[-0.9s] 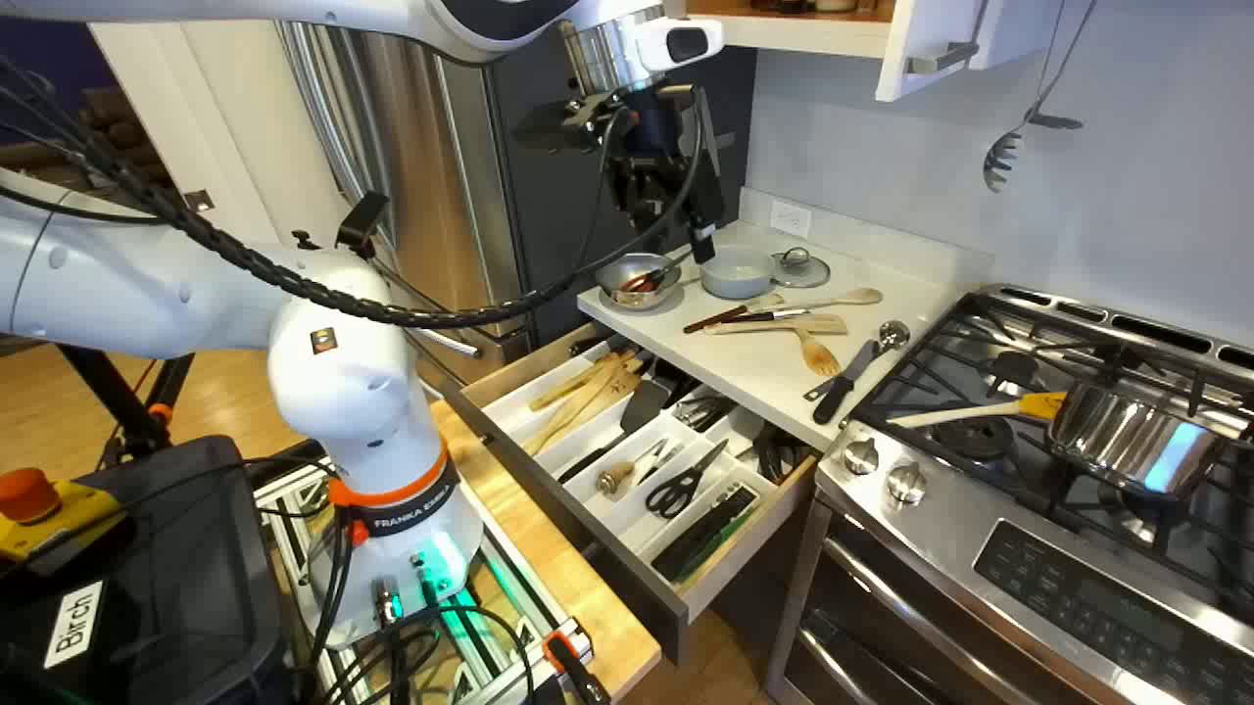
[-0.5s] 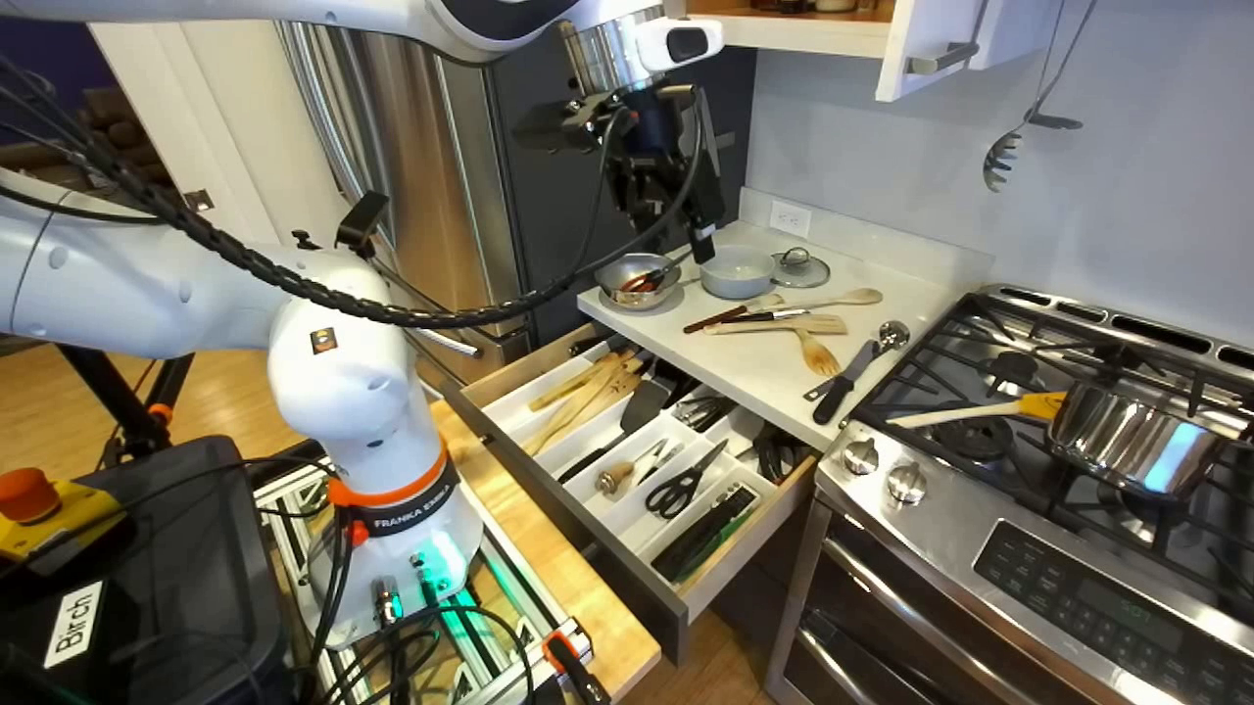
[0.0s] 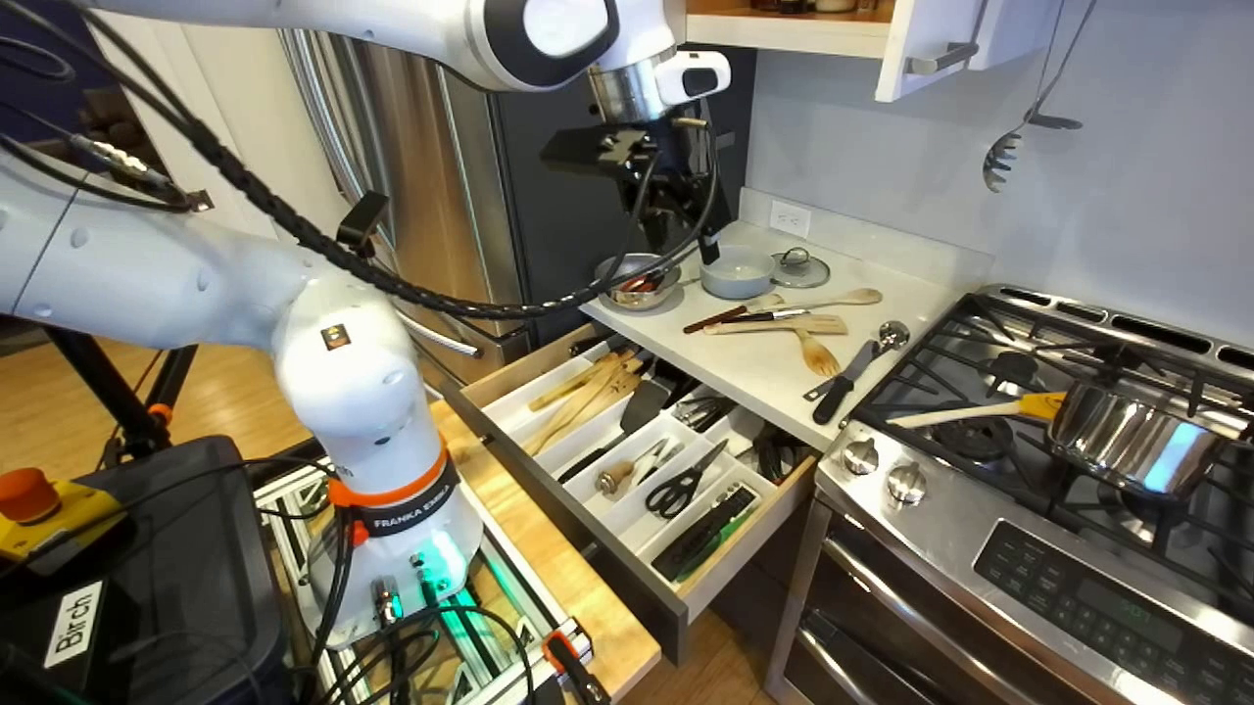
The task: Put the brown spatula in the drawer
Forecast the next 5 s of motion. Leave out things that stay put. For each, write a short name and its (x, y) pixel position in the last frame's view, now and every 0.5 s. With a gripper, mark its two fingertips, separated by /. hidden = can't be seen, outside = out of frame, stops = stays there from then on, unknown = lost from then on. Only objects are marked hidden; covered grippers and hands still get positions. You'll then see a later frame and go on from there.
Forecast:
gripper: (714, 262)/(663, 250) (704, 292)/(660, 279) (731, 298)/(692, 281) (789, 311)/(764, 283) (775, 321)/(763, 289) (757, 340)/(747, 311) (749, 335)/(740, 312) (746, 329)/(744, 322) (748, 336)/(744, 321) (747, 358)/(739, 336) (758, 365)/(751, 345)

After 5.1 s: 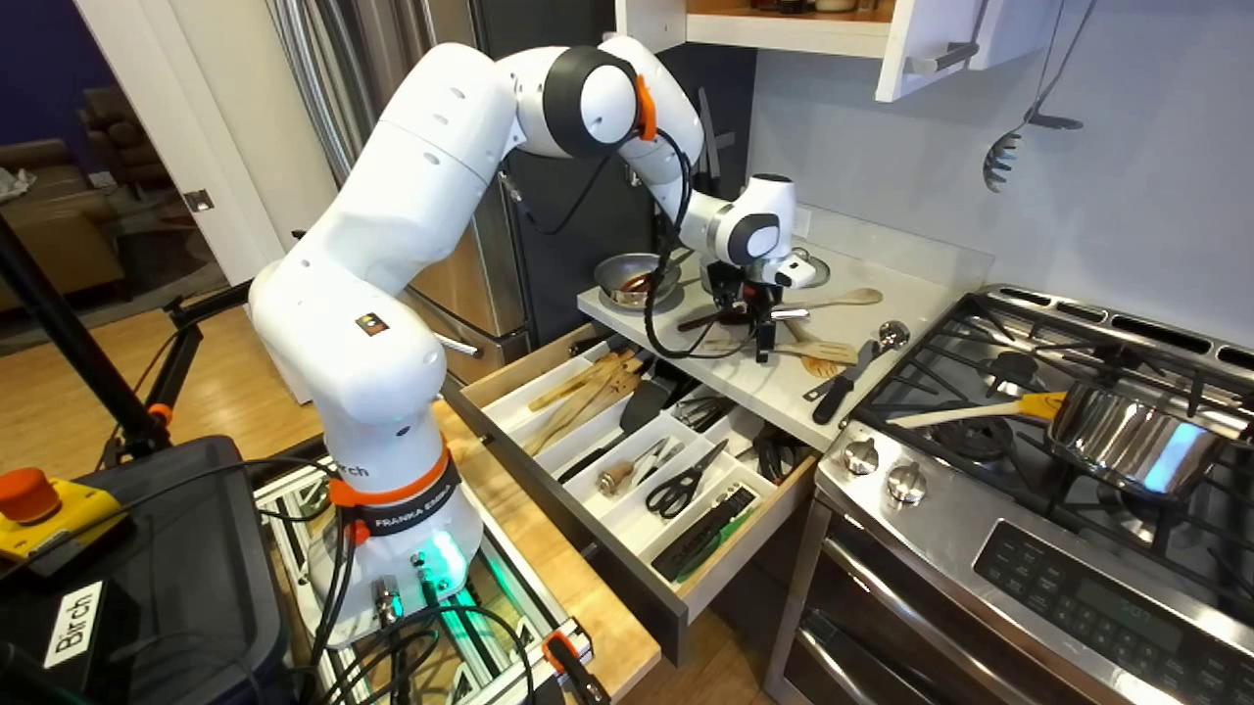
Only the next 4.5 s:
brown wooden spatula: (788, 349) (787, 346) (782, 334) (752, 328) (702, 340) (659, 354) (603, 360) (577, 376) (581, 387) (586, 388)
gripper: (763, 361)/(755, 339) (767, 354)/(761, 337) (764, 348)/(762, 342) (737, 328)/(735, 321) (664, 355)/(661, 349) (627, 369)/(623, 362) (584, 369)/(579, 362) (561, 385)/(554, 379) (597, 402)/(588, 398) (597, 387)/(573, 378)

